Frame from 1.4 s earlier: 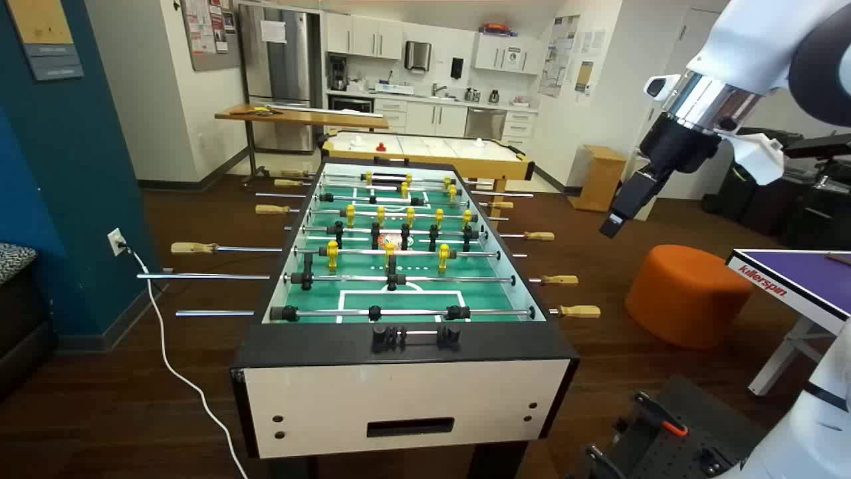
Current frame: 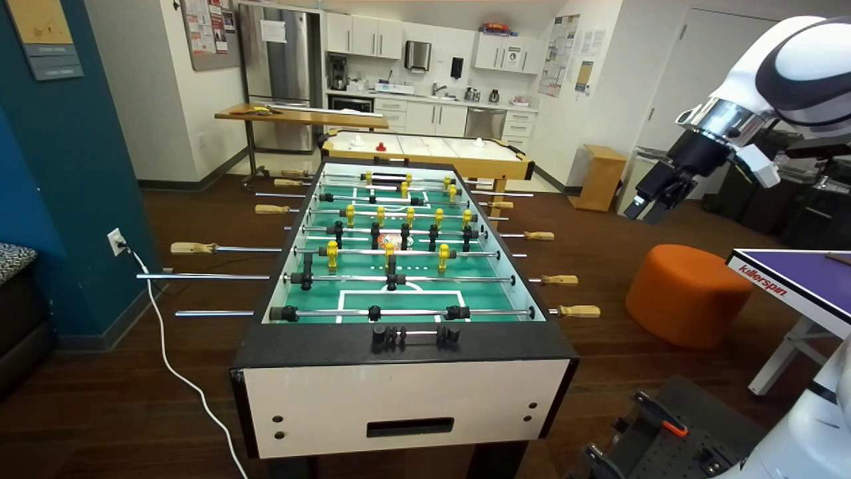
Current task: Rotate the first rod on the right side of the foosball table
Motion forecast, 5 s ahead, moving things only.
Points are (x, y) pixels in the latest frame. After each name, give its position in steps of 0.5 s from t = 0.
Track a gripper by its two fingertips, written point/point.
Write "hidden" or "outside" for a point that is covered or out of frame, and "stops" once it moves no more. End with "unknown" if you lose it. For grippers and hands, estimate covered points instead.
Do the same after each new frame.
gripper: (644, 221)/(628, 216) (643, 226)/(627, 220) (643, 223)/(625, 208) (635, 246)/(617, 226) (621, 275)/(606, 255) (619, 275)/(604, 255) (619, 287)/(610, 265) (618, 304)/(613, 283) (617, 303)/(613, 283) (623, 311)/(627, 297) (614, 322)/(619, 309)

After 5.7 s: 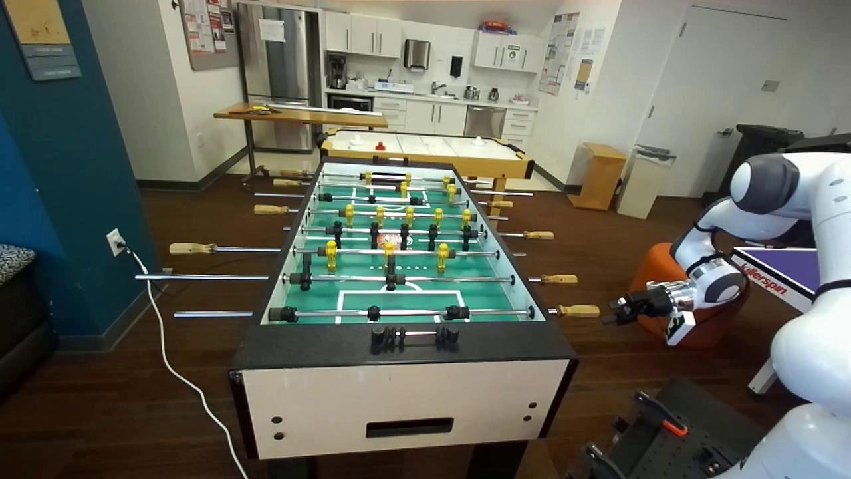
gripper: (604, 322)/(610, 309) (589, 319)/(598, 306) (588, 320)/(597, 307) (585, 322)/(593, 308) (581, 321)/(589, 307) (577, 318)/(584, 308) (578, 315)/(582, 308) (578, 317)/(581, 307) (578, 318)/(581, 307) (579, 319)/(581, 307) (585, 321)/(586, 307)

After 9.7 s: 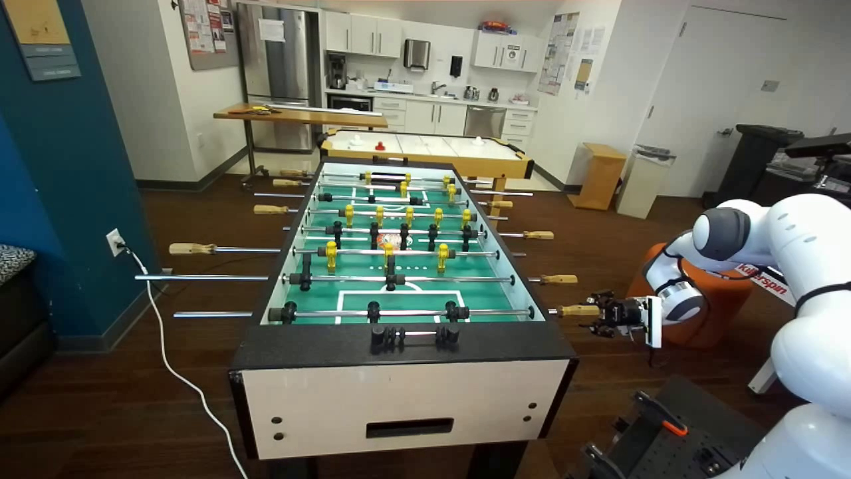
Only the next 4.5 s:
gripper: (582, 326)/(582, 307) (581, 319)/(581, 307) (582, 320)/(581, 307) (583, 320)/(580, 308) (584, 320)/(580, 308) (585, 320)/(580, 309) (587, 318)/(581, 310) (603, 311)/(586, 301) (620, 309)/(599, 297) (621, 308)/(601, 292)

